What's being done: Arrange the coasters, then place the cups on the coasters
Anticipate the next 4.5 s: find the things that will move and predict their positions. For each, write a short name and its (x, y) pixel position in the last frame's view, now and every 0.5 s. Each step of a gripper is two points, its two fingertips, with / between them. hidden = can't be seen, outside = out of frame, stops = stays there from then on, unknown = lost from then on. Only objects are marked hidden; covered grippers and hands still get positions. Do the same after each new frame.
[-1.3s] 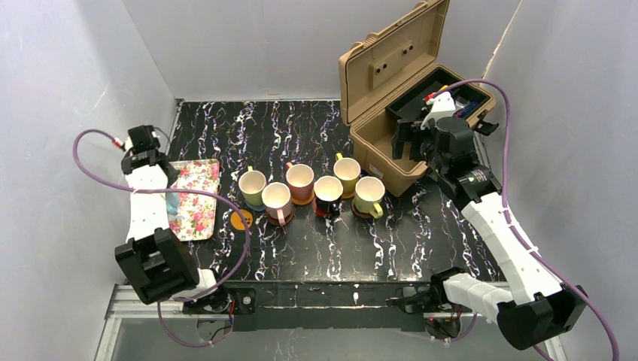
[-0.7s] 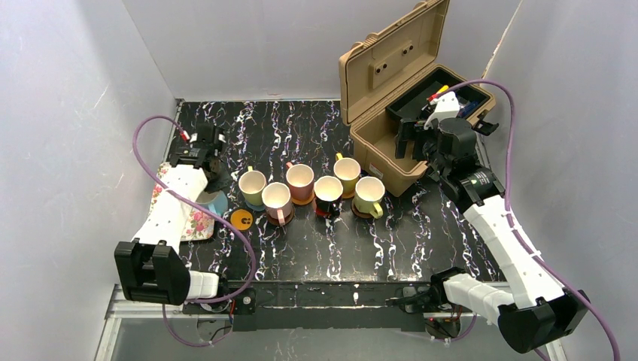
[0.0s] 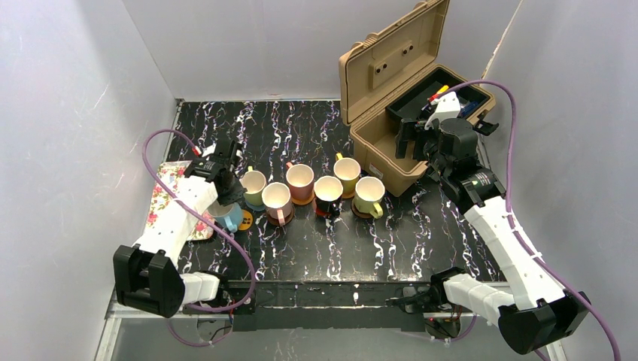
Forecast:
robot's left gripper: (236, 200)/(236, 199) (245, 199)/(245, 199) (246, 201)/(246, 200) (246, 202)/(247, 201) (246, 201)/(247, 201) (245, 202)/(248, 200) (233, 196)/(249, 189) (203, 172)/(233, 159) (185, 153)/(218, 142) (184, 150)/(217, 140)
robot's right gripper: (397, 137)/(429, 135) (396, 138)/(428, 135) (396, 138)/(428, 136) (396, 138)/(428, 136) (396, 138)/(428, 136) (396, 138)/(428, 136) (396, 138)/(428, 136) (414, 136)/(446, 138) (432, 142)/(465, 146) (435, 138)/(470, 141)

